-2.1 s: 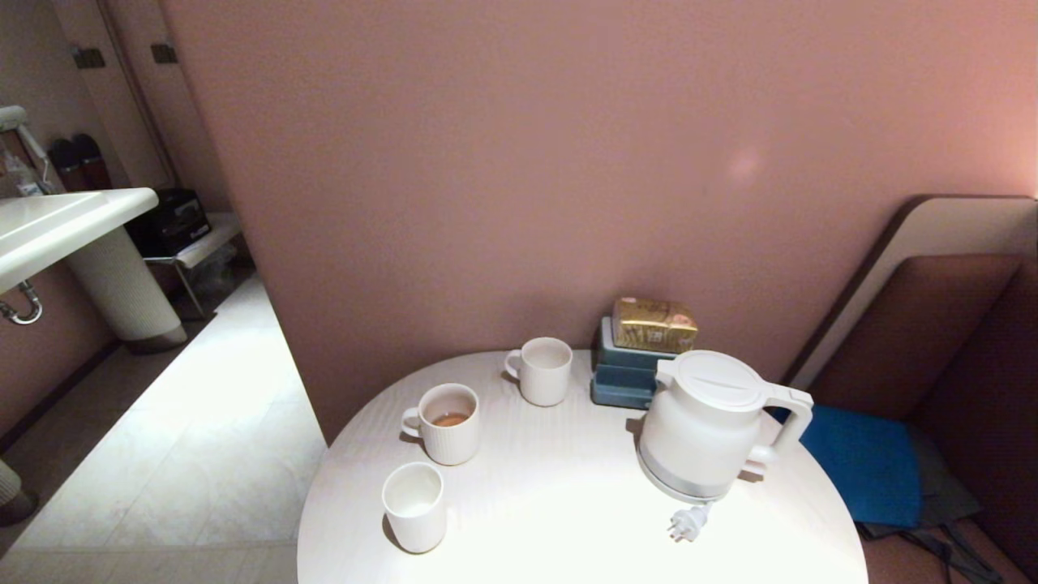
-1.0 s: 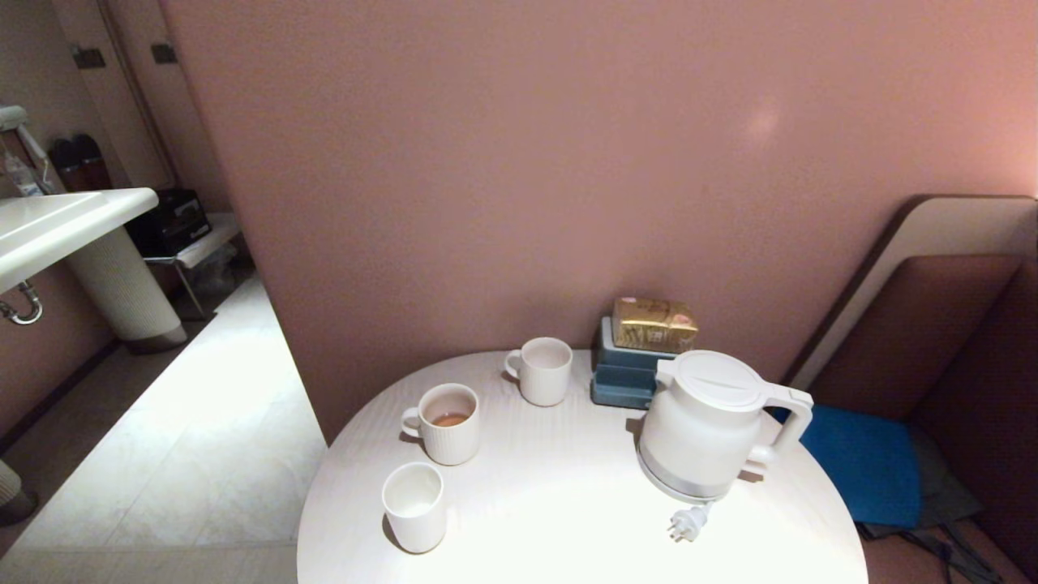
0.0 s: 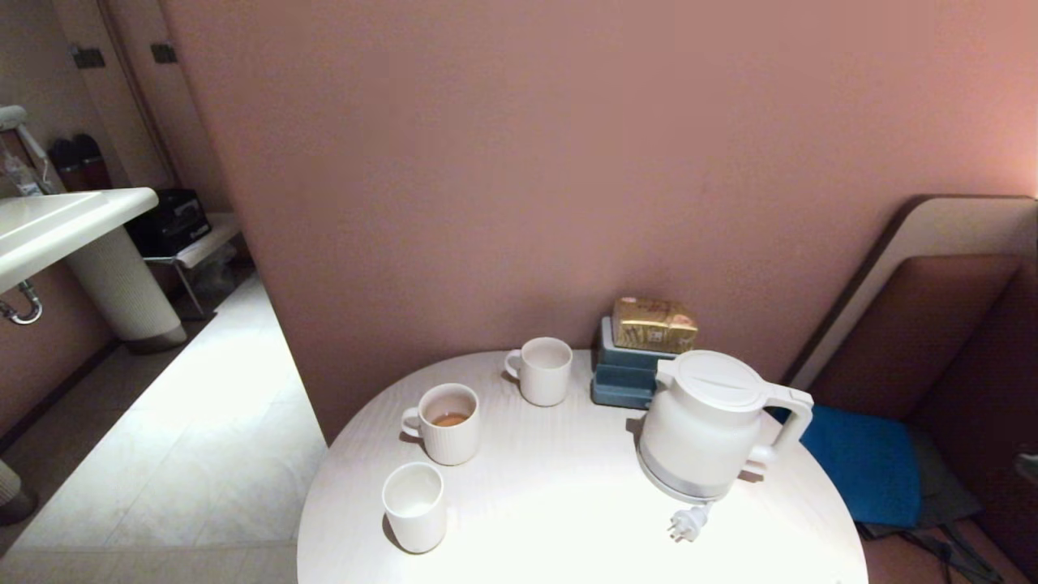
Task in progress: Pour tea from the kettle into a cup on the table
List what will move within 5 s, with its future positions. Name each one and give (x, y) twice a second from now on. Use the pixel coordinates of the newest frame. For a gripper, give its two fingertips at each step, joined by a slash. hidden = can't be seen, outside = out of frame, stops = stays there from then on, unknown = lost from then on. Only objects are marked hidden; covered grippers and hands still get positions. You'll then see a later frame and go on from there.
robot's right gripper: (1020, 452)/(1023, 453) (899, 517)/(902, 517) (843, 501)/(845, 501) (816, 456)/(818, 456) (802, 442)/(804, 442) (795, 442)/(810, 443) (776, 435)/(830, 440) (769, 415)/(835, 420) (761, 403)/(829, 408) stops

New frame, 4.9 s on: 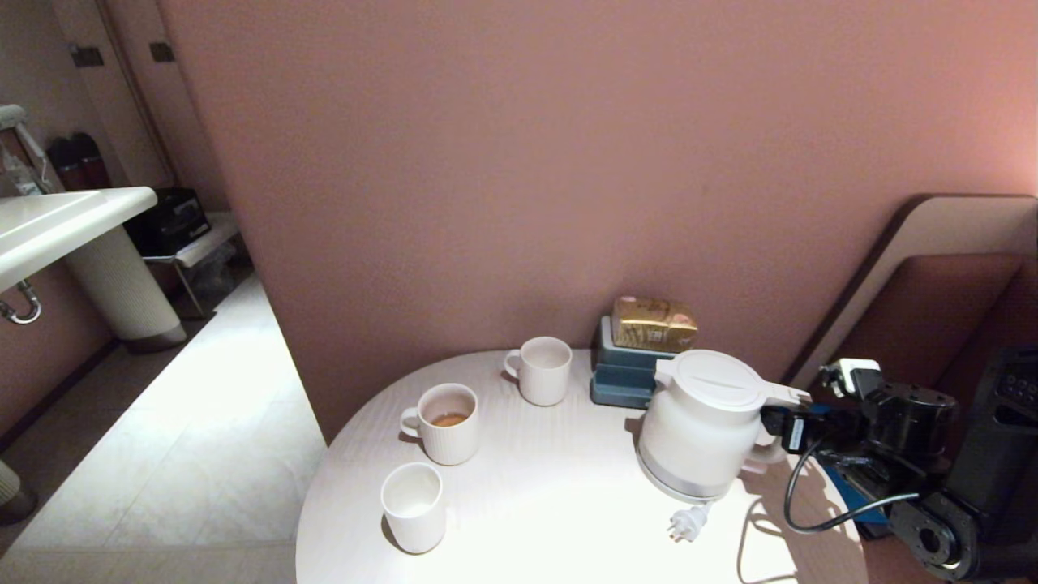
white electric kettle: (709, 425) (709, 425) (716, 426) (722, 420) (727, 400) (704, 390) (664, 413) (624, 456) (582, 476) (539, 490) (511, 492)
robot's right gripper: (756, 400)/(825, 404) (774, 401)/(808, 404) (785, 400)/(796, 401) (786, 377)/(799, 378) (791, 353)/(805, 354) (772, 326)/(786, 327) (730, 335)/(745, 334) (693, 363)/(709, 361) (635, 387)/(650, 383) (588, 388)/(603, 383) (565, 392)/(580, 386)

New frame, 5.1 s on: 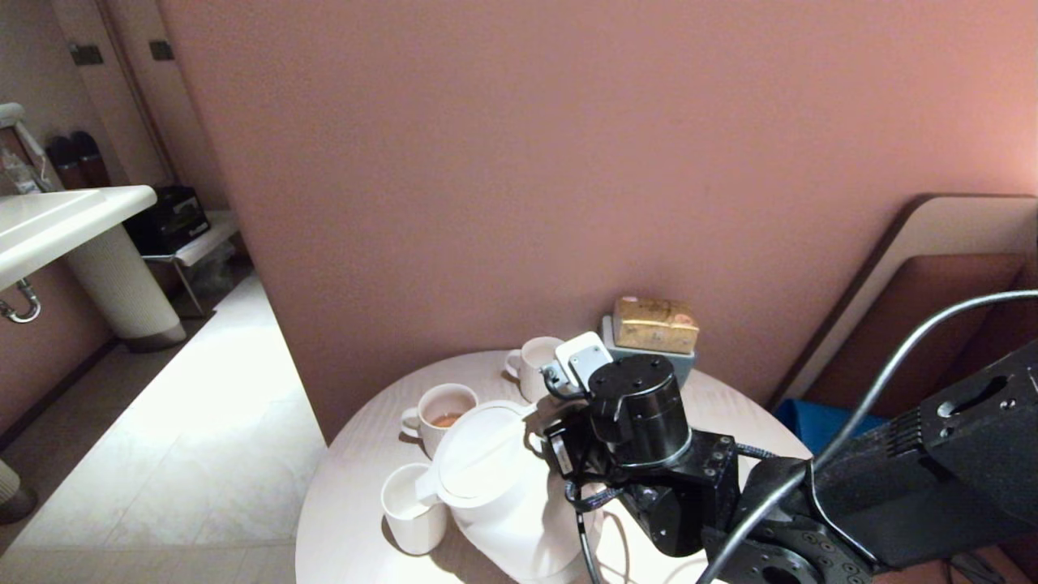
white electric kettle: (511, 490) (506, 478) (506, 460) (502, 446) (495, 433) (496, 436) (496, 435) stops
robot's right gripper: (563, 391)/(578, 385) (556, 380)/(570, 373) (551, 356)/(565, 349) (542, 336)/(556, 327) (536, 331)/(549, 322) (532, 335)/(545, 326) (528, 334)/(541, 324) stops

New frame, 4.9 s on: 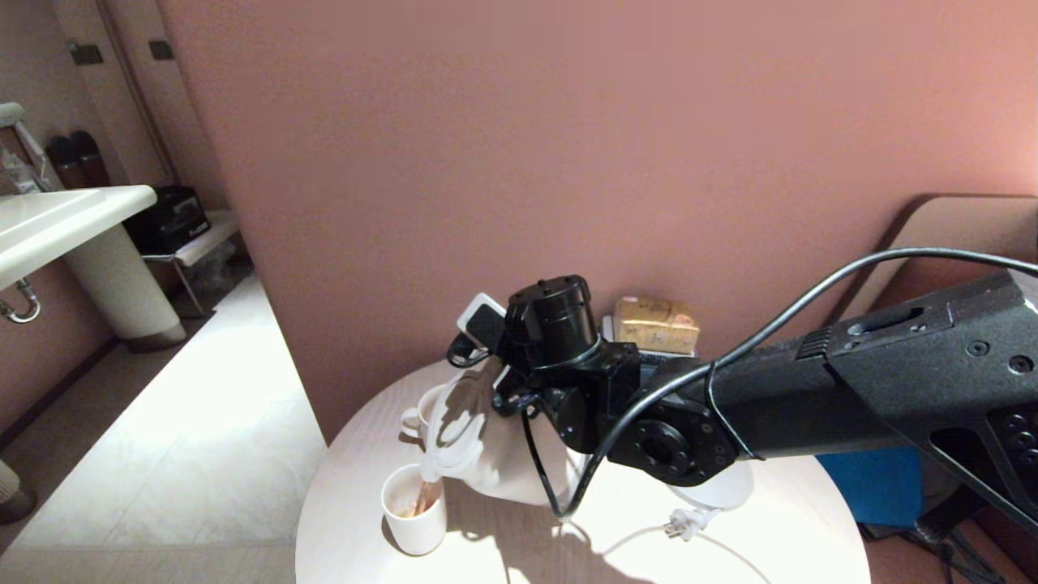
white electric kettle: (501, 430) (501, 427) (499, 423) (497, 417) (519, 423) (547, 432) (576, 441) (657, 413) (706, 406) (719, 417) (721, 426)
robot's right gripper: (522, 338)/(532, 326) (523, 334)/(533, 323) (524, 330)/(534, 319) (523, 325)/(532, 314) (524, 334)/(534, 324) (548, 354)/(559, 346) (633, 359)/(647, 355) (727, 349)/(742, 350) (781, 354)/(795, 356) (785, 376)/(798, 378) (788, 396)/(800, 397)

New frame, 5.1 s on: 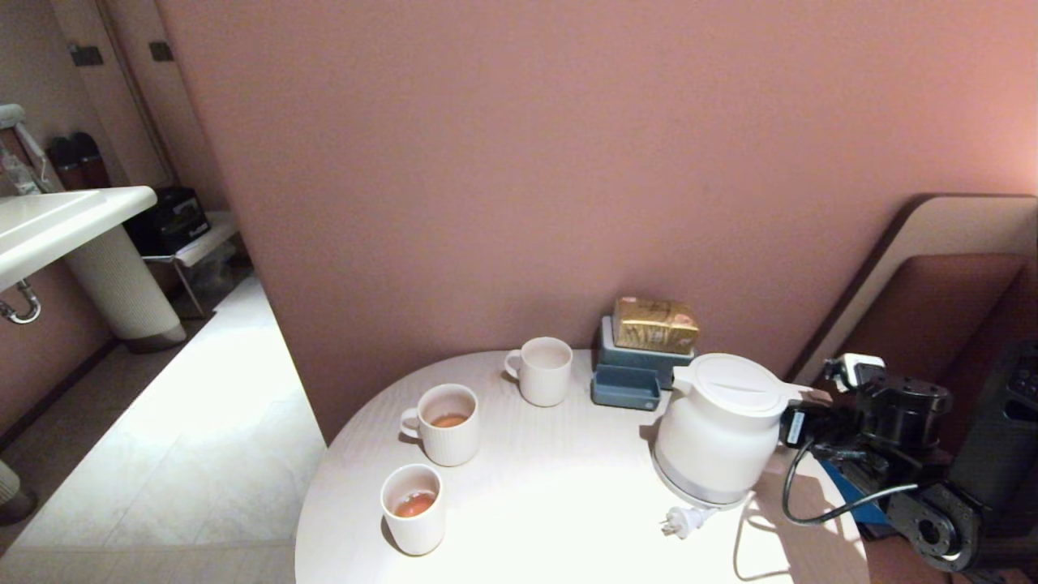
robot's right gripper: (789, 399)/(800, 401) (789, 401)/(800, 403) (793, 405)/(804, 406) (776, 407)/(823, 413) (778, 428)/(844, 435) (807, 431)/(890, 435) (857, 436)/(954, 436) (945, 554)/outside outside outside outside

